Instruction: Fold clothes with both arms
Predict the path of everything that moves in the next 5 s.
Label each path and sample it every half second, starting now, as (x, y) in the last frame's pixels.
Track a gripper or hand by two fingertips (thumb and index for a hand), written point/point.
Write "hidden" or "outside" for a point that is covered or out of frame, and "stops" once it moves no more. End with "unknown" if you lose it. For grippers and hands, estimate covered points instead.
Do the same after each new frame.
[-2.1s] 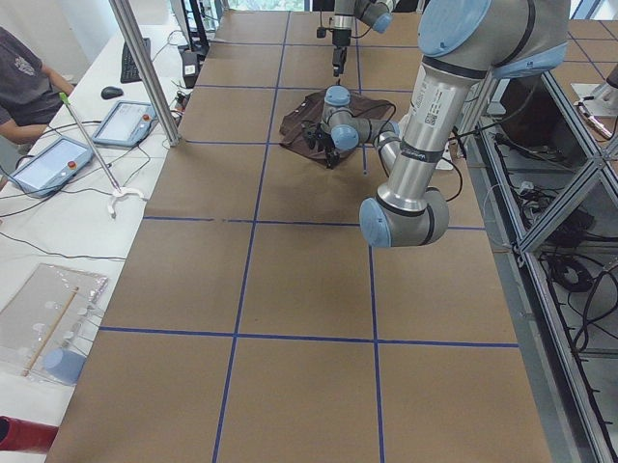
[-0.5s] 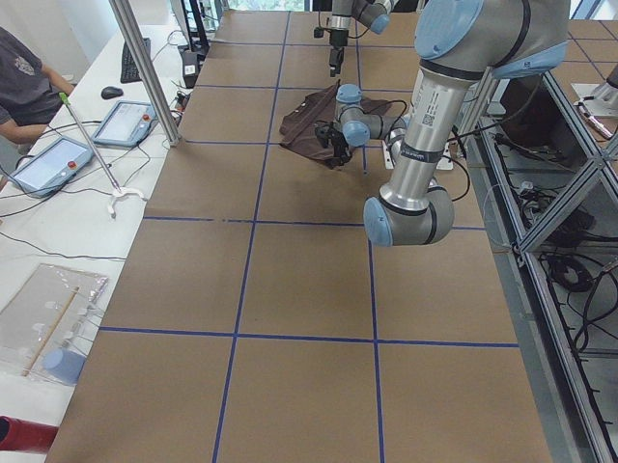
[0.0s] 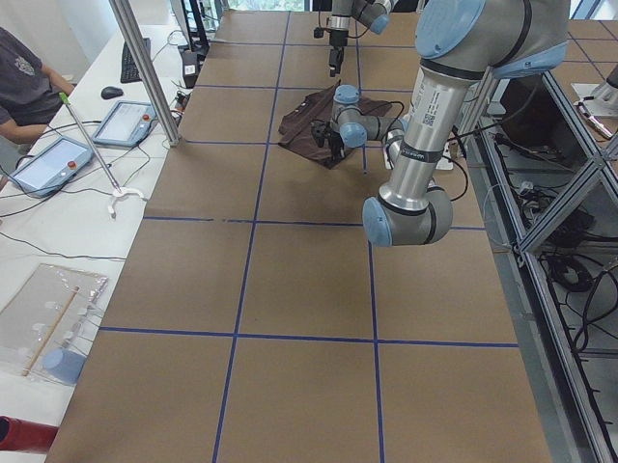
dark brown shirt: (330, 124) (320, 131) (310, 137) (300, 140) (291, 142) stops
hand on the left: (48, 126)/(52, 131) (48, 126)/(52, 131) (48, 126)/(52, 131) (48, 126)/(52, 131) (48, 126)/(52, 131) (50, 122)/(54, 124) (60, 114)/(66, 112) (95, 103)/(104, 100) (118, 95)/(129, 93) stops
robot's left gripper: (334, 161)/(334, 161) (313, 162)/(313, 162) (268, 163)/(268, 162) (238, 154)/(238, 154) (231, 157)/(231, 150) (230, 163)/(233, 144) (250, 151)/(252, 132) (261, 147)/(264, 127) (263, 147)/(265, 128) stops
robot's right gripper: (333, 78)/(337, 75) (332, 78)/(337, 75) (331, 79)/(336, 76) (330, 80)/(335, 76) (330, 80)/(335, 77) (324, 88)/(330, 84) (324, 109)/(328, 99) (331, 121)/(331, 107) (338, 127)/(338, 112) stops

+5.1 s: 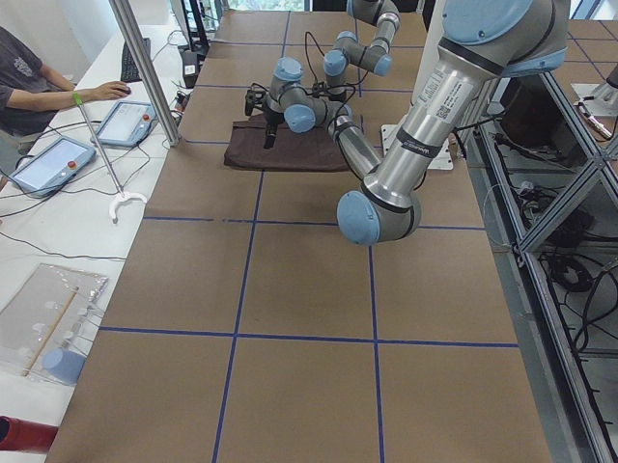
robot's right gripper: (339, 124)/(340, 108) (337, 120)/(338, 104) (330, 114)/(332, 97) (320, 109)/(321, 93) (298, 121)/(300, 105) (290, 125)/(292, 109) (291, 125)/(292, 109) (291, 125)/(293, 109) (290, 123)/(292, 107) (287, 117)/(289, 101) (283, 108)/(285, 93)

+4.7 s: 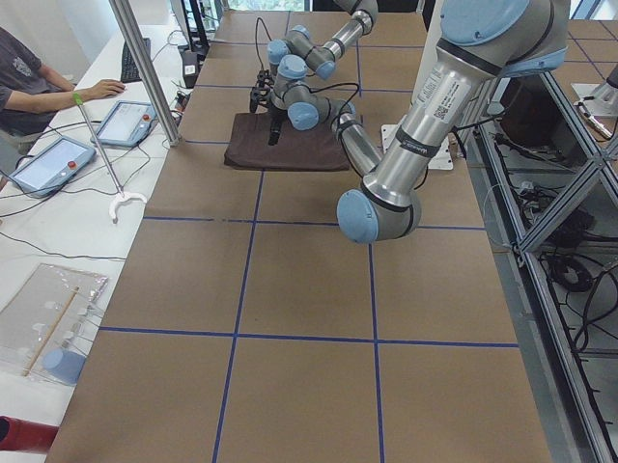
hand on the left: (115, 94)/(126, 89) (115, 94)/(126, 89) (110, 92)/(120, 86) (103, 89)/(111, 81) (81, 101)/(87, 97) (52, 120)/(57, 123) (46, 123)/(51, 128) stops
robot's left gripper: (271, 145)/(273, 125) (276, 143)/(278, 123) (312, 148)/(306, 128) (347, 159)/(336, 142) (354, 165)/(342, 150) (351, 170)/(340, 156) (349, 170)/(340, 159) (346, 167)/(341, 160) (345, 166)/(342, 162) (345, 162)/(345, 162) (346, 151)/(346, 151)
robot's right gripper: (286, 113)/(288, 98) (283, 107)/(284, 93) (296, 95)/(296, 85) (309, 93)/(310, 84) (311, 94)/(313, 85) (311, 94)/(313, 86) (311, 94)/(313, 86) (311, 94)/(313, 85) (311, 94)/(313, 85) (311, 94)/(314, 85) (319, 103)/(325, 94)

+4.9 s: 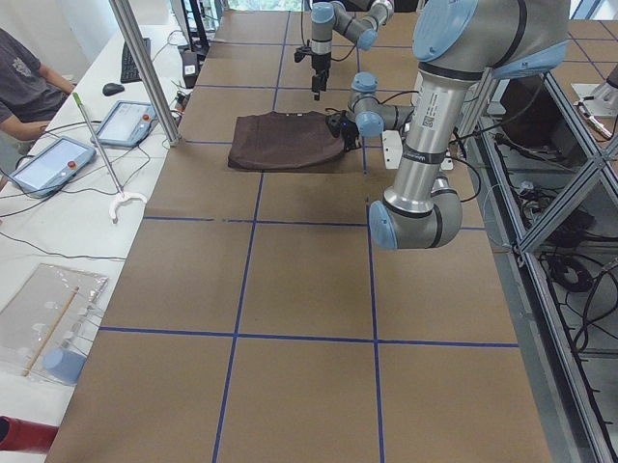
dark brown shirt: (288, 141) (288, 141) (288, 141) (288, 141) (288, 141) (288, 141) (288, 141) (288, 141) (289, 141) (291, 141) (303, 143)
robot's left gripper: (346, 152)/(346, 151) (346, 150)/(346, 149) (346, 150)/(346, 149) (346, 149)/(346, 149) (346, 149)/(345, 148) (345, 149)/(345, 148) (345, 149)/(345, 148) (345, 149)/(345, 148) (345, 149)/(345, 148) (347, 144)/(347, 143) (359, 132)/(359, 131)
robot's right gripper: (317, 101)/(323, 92) (330, 116)/(341, 108) (336, 122)/(348, 115) (336, 126)/(348, 118) (336, 126)/(348, 118) (336, 127)/(348, 118) (336, 126)/(345, 120) (335, 125)/(342, 120) (337, 123)/(338, 122) (338, 121)/(339, 120) (350, 117)/(351, 116)

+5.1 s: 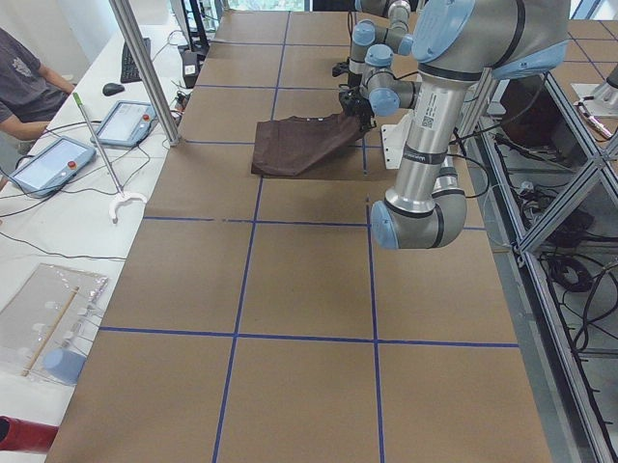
dark brown shirt: (304, 143) (309, 144) (300, 146) (294, 148) (291, 148) stops
robot's left gripper: (361, 131)/(361, 130) (366, 131)/(366, 130) (333, 127)/(333, 127) (302, 140)/(302, 140) (290, 140)/(290, 140) (278, 147)/(277, 145) (255, 160)/(252, 143) (249, 159)/(247, 139) (246, 170)/(249, 149) (224, 216)/(236, 195) (220, 275)/(241, 251)
robot's right gripper: (352, 116)/(353, 115) (351, 111)/(352, 111) (320, 107)/(320, 106) (295, 112)/(296, 111) (285, 115)/(286, 115) (269, 118)/(274, 116) (258, 114)/(273, 107) (266, 105)/(280, 100) (272, 92)/(283, 84) (269, 56)/(271, 46) (290, 24)/(288, 14)

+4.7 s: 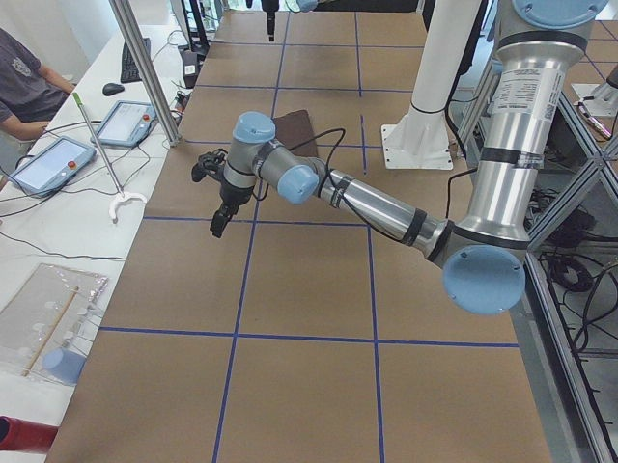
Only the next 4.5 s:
robot's left gripper: (217, 234)/(233, 213) (227, 290)/(248, 265) (245, 311)/(263, 281) (258, 340)/(273, 307) (259, 342)/(273, 309) stops
robot's right gripper: (272, 44)/(273, 33) (297, 18)/(296, 8) (300, 10)/(299, 2) (310, 12)/(311, 6) (315, 6)/(317, 0) stops

